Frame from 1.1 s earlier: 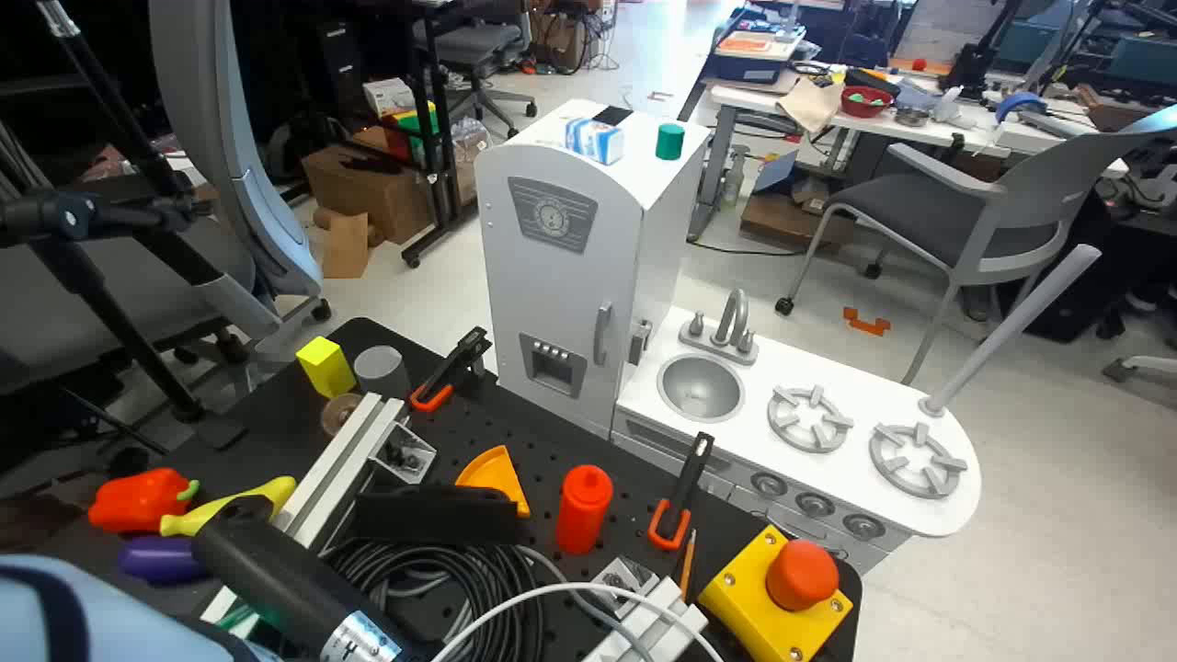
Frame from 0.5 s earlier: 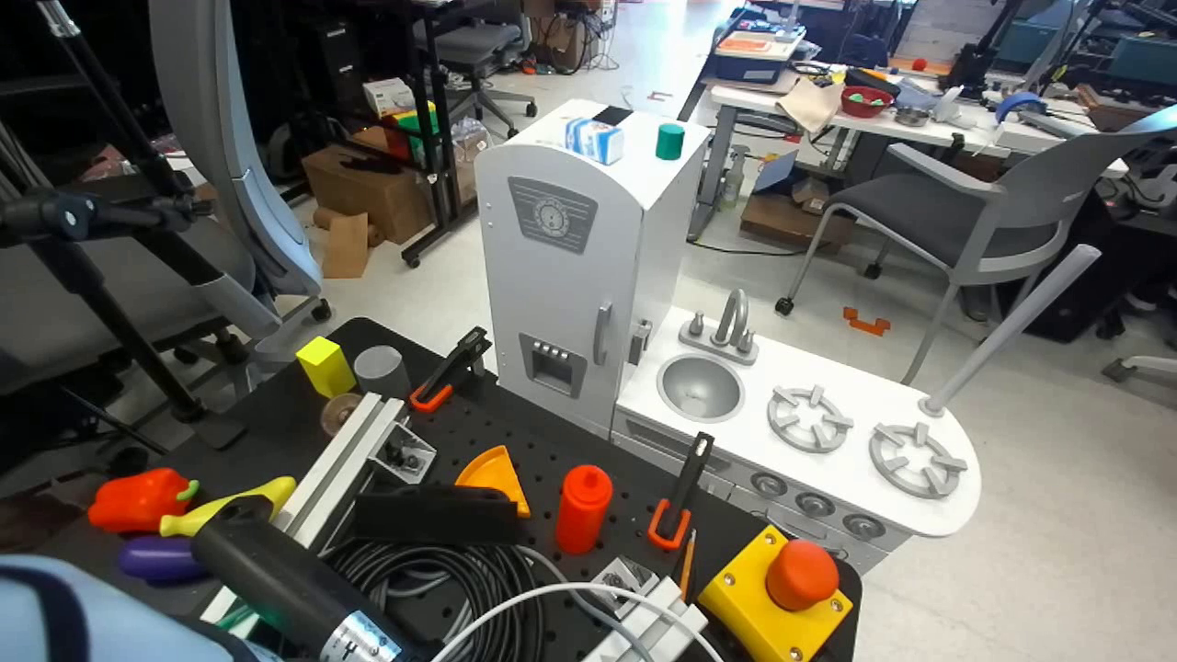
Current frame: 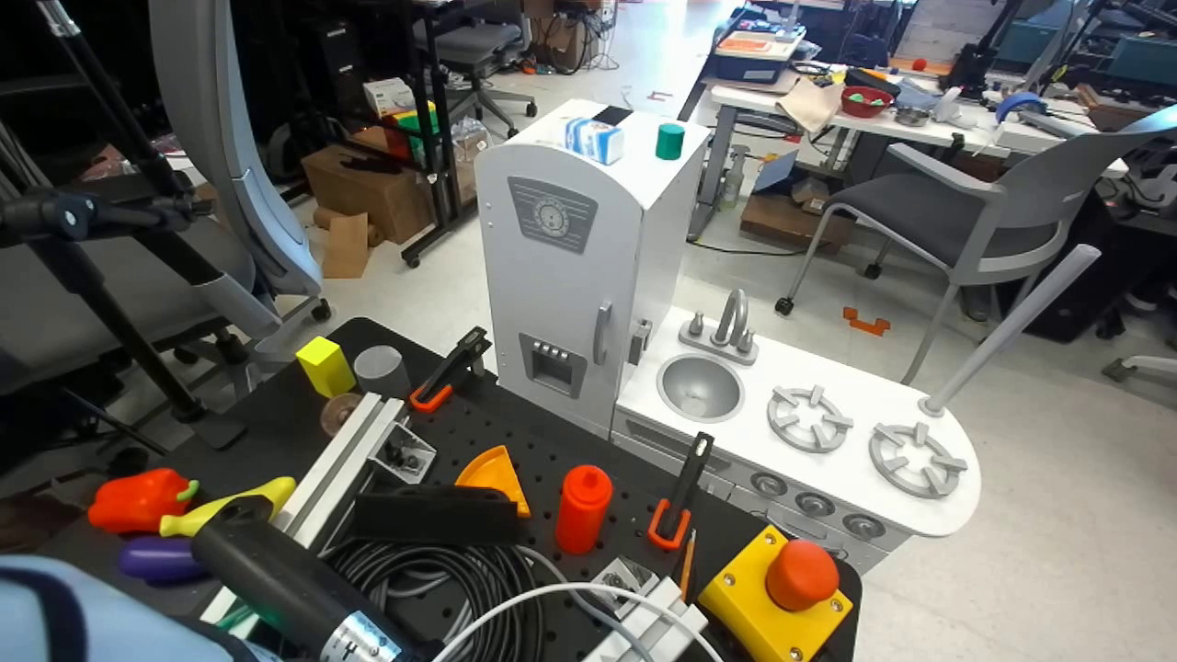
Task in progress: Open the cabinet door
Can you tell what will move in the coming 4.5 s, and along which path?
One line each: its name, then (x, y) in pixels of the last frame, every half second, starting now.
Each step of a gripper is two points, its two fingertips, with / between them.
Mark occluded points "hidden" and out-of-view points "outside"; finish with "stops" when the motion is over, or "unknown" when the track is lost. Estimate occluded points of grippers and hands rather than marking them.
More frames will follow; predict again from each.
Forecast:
white toy fridge door: (557, 294) (557, 294) (557, 294) (556, 295) (554, 297) (547, 298) (485, 292) (444, 276) (462, 282) (476, 287)
gripper: outside (679, 37)/(584, 24) (659, 125)/(598, 94) (655, 154)/(606, 124) (629, 177)/(584, 149) (613, 194)/(566, 170) (581, 255)/(522, 241) (591, 245)/(529, 242) (606, 222)/(550, 216) (606, 222)/(550, 216)

